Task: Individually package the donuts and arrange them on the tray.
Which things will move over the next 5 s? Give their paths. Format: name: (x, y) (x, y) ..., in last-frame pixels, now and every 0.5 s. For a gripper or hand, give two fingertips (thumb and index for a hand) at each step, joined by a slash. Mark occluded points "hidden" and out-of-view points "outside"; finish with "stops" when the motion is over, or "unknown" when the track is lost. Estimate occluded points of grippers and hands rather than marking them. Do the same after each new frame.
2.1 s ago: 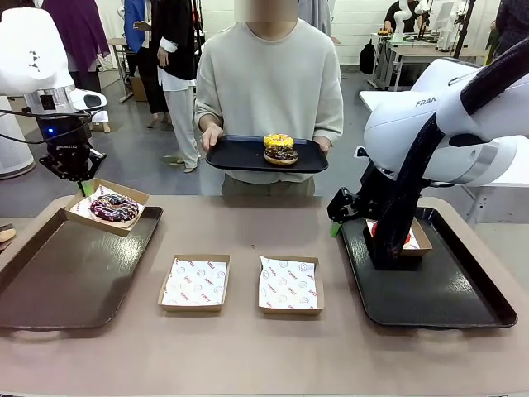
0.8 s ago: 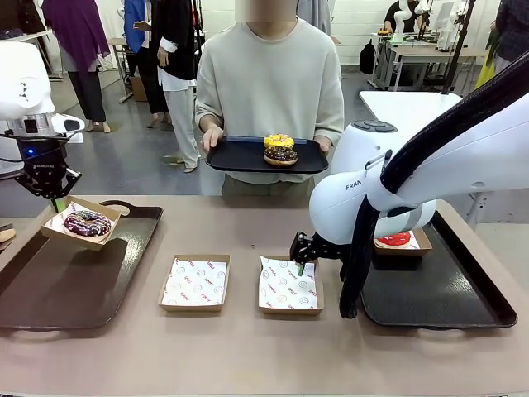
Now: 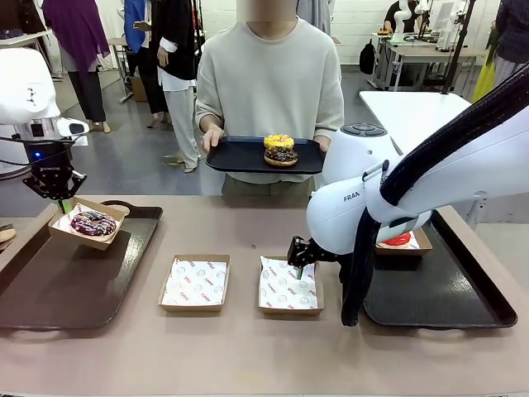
purple donut with white drizzle: (93, 225) (103, 226) stops
paper-lined cardboard box: (87, 223) (98, 224) (98, 223) (98, 223) (98, 223) (97, 227) stops
paper-lined cardboard box: (291, 285) (291, 285) (291, 285) (291, 285) (291, 285) (291, 285) (293, 286) (291, 284) (289, 228) (285, 188) (283, 179)
hand on the left: (214, 146)/(207, 153) (215, 146)/(207, 153) (214, 146)/(206, 153) (214, 146)/(206, 153) (213, 146)/(206, 153) (212, 146)/(205, 154) (213, 146)/(206, 154) (213, 145)/(205, 153) (212, 143)/(204, 151) (211, 139)/(201, 150) (235, 136)/(230, 147)
robot's left gripper: (65, 212)/(65, 212) (76, 214)/(75, 214) (79, 214)/(79, 214) (79, 214)/(78, 214) (81, 214)/(75, 214) (86, 213)/(69, 213) (90, 211)/(61, 211) (95, 207)/(60, 210) (69, 179)/(38, 199) (15, 164)/(5, 200) outside
robot's right gripper: (339, 280)/(299, 276) (339, 281)/(299, 277) (339, 281)/(299, 277) (339, 281)/(299, 277) (327, 289)/(312, 287) (318, 287)/(318, 287) (318, 287)/(318, 287) (318, 282)/(317, 282) (321, 223)/(320, 223) (313, 183)/(313, 183) (309, 176)/(308, 176)

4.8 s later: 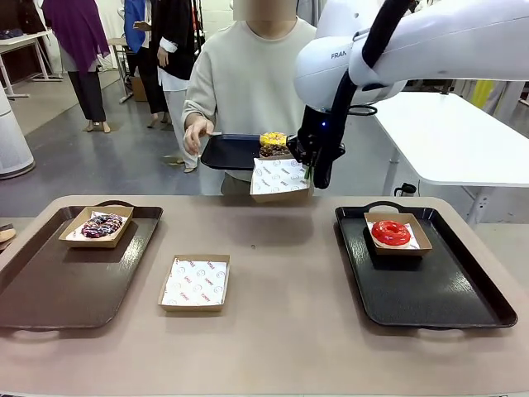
paper-lined cardboard box: (282, 179) (283, 178) (282, 178) (282, 178) (282, 178) (281, 179) (288, 179) (340, 186) (382, 204) (403, 226) (419, 243)
chocolate donut with sprinkles: (276, 154) (274, 153) (272, 148) (275, 157) (281, 174) (282, 176) (288, 177) (335, 184) (376, 203) (396, 227) (412, 246)
yellow donut with sprinkles: (274, 141) (273, 141) (272, 143) (271, 143) (271, 144) (269, 145) (263, 146) (258, 147) (262, 147) (270, 146) (278, 145)
small black serving tray: (261, 153) (260, 154) (258, 156) (258, 157) (259, 158) (256, 158) (250, 159) (246, 160) (250, 159) (259, 157) (266, 156)
hand on the left: (210, 133)/(197, 149) (274, 141)/(281, 144) (270, 148)/(285, 150) (275, 155)/(290, 155) (276, 163)/(287, 166) (237, 146)/(237, 154) (203, 152)/(195, 157) (194, 156)/(185, 159) (198, 154)/(189, 157) (206, 152)/(198, 156) (213, 150)/(205, 155)
hand on the right: (316, 146)/(321, 153) (314, 146)/(319, 154) (313, 148)/(318, 155) (313, 149)/(318, 156) (313, 150)/(318, 157) (310, 150)/(315, 157) (304, 150)/(309, 157) (299, 150)/(305, 157) (304, 150)/(309, 156) (312, 149)/(317, 156) (320, 149)/(325, 156)
robot's left gripper: outside outside outside outside outside outside outside (43, 163)/(22, 192) (93, 180)/(60, 193) (132, 207)/(94, 209) (154, 232)/(115, 233)
robot's right gripper: (308, 177)/(308, 177) (311, 176)/(310, 176) (309, 175)/(308, 175) (309, 175)/(309, 175) (309, 175)/(309, 175) (309, 175)/(309, 175) (311, 176)/(310, 176) (369, 174)/(368, 174) (435, 205)/(435, 205) (449, 230)/(448, 230) (448, 239)/(447, 239)

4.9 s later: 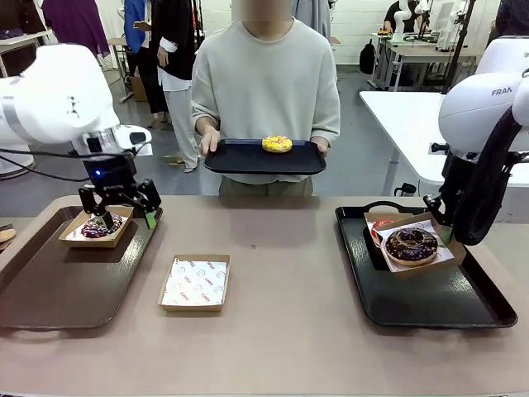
paper-lined cardboard box: (419, 244) (420, 241) (420, 241) (419, 243) (411, 255) (406, 266) (405, 271) (406, 275) (407, 277) (409, 281) (410, 283)
chocolate donut with sprinkles: (412, 246) (412, 244) (412, 244) (411, 245) (404, 256) (399, 266) (399, 272) (400, 276) (401, 278) (402, 281) (403, 284)
robot's left gripper: (148, 226)/(110, 227) (171, 261)/(132, 259) (175, 269)/(136, 266) (175, 269)/(136, 266) (178, 265)/(138, 264) (186, 268)/(147, 268) (191, 273)/(152, 272) (192, 273)/(153, 273) (180, 276)/(168, 276) (175, 275)/(173, 275) (174, 275)/(174, 275)
robot's right gripper: (448, 240)/(447, 240) (448, 237)/(447, 237) (448, 237)/(447, 237) (448, 237)/(447, 237) (443, 250)/(442, 250) (435, 266)/(435, 266) (436, 271)/(435, 271) (436, 275)/(435, 275) (447, 276)/(426, 272) (448, 277)/(425, 273) (461, 276)/(417, 269)

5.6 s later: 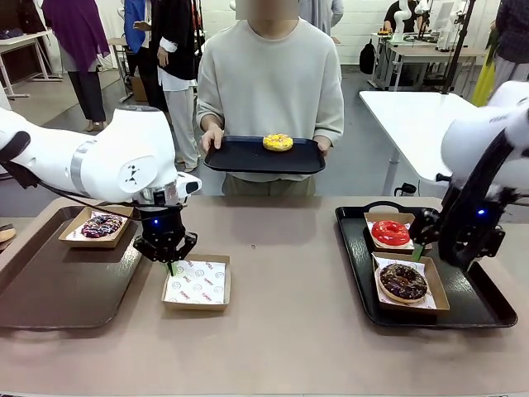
paper-lined cardboard box: (197, 282) (211, 239) (228, 208) (237, 206) (239, 203) (240, 203) (240, 205) (239, 206) (237, 205) (229, 197) (174, 201)
yellow donut with sprinkles: (278, 142) (278, 142) (277, 145) (277, 145) (275, 146) (264, 167) (244, 196) (242, 203) (242, 203) (235, 196) (183, 199)
small black serving tray: (264, 155) (264, 155) (265, 157) (265, 157) (263, 159) (263, 159) (264, 160) (264, 160) (261, 161) (254, 162) (256, 159)
hand on the left: (217, 147)/(206, 152) (217, 146)/(206, 151) (225, 138)/(210, 146) (284, 127)/(281, 139) (278, 143)/(289, 146) (265, 162)/(279, 165) (253, 189)/(265, 198) (226, 173)/(229, 180) (202, 151)/(194, 156) stops
hand on the right: (320, 148)/(325, 155) (320, 148)/(324, 155) (319, 149)/(324, 156) (319, 150)/(324, 156) (317, 151)/(322, 158) (317, 151)/(322, 158) (319, 151)/(323, 158) (318, 151)/(322, 158) (315, 152)/(319, 158) (308, 154)/(313, 161) (310, 151)/(315, 158)
robot's left gripper: (172, 273)/(171, 273) (184, 228)/(183, 229) (201, 199)/(201, 199) (211, 197)/(211, 197) (213, 195)/(212, 195) (213, 195)/(213, 195) (213, 195)/(212, 195) (213, 195)/(212, 195) (213, 195)/(212, 195) (211, 194)/(210, 194) (159, 169)/(158, 169)
robot's right gripper: (462, 269)/(418, 258) (518, 239)/(489, 206) outside outside outside stops

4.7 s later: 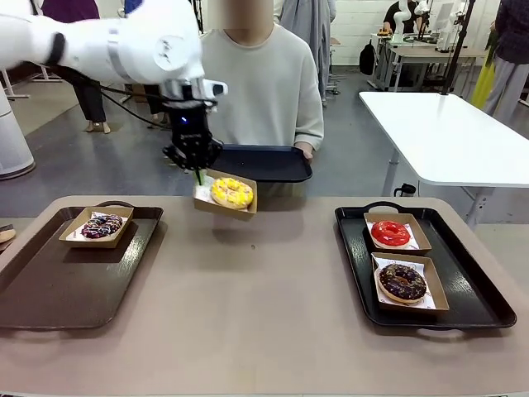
paper-lined cardboard box: (226, 194) (139, 205) (92, 229) (80, 238) (72, 243) (64, 248) (67, 256) (74, 266) (79, 273) stops
yellow donut with sprinkles: (231, 193) (152, 203) (106, 228) (94, 237) (86, 241) (77, 246) (80, 254) (87, 263) (92, 271) stops
small black serving tray: (250, 163) (260, 156) (296, 147) (337, 135) (365, 129) (390, 126) (412, 130) (432, 137) (449, 143) stops
hand on the left: (197, 156)/(189, 160) (205, 150)/(198, 157) (244, 146)/(240, 156) (299, 138)/(296, 148) (346, 138)/(341, 146) (391, 140)/(382, 146) (421, 145)/(413, 151) (448, 151)/(441, 159) (468, 157)/(464, 165) (465, 158)/(464, 167) (462, 160)/(464, 169)
hand on the right: (306, 155)/(311, 162) (313, 148)/(318, 155) (322, 133)/(338, 138) (332, 122)/(348, 123) (343, 120)/(362, 115) (353, 119)/(376, 108) (377, 122)/(393, 112) (403, 125)/(409, 118) (424, 128)/(423, 123) stops
robot's left gripper: (201, 184)/(201, 184) (121, 180)/(120, 180) (70, 215)/(70, 215) (55, 224)/(55, 224) (56, 223)/(55, 223) (44, 231)/(44, 231) (42, 249)/(41, 249) (54, 256)/(53, 256) (65, 258)/(51, 258) (70, 256)/(46, 256) (74, 252)/(40, 252)

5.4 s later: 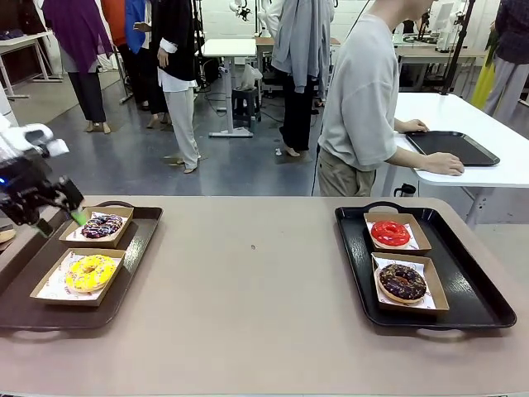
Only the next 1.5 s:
robot's left gripper: (80, 223)/(50, 233) (13, 175)/(4, 201) outside outside

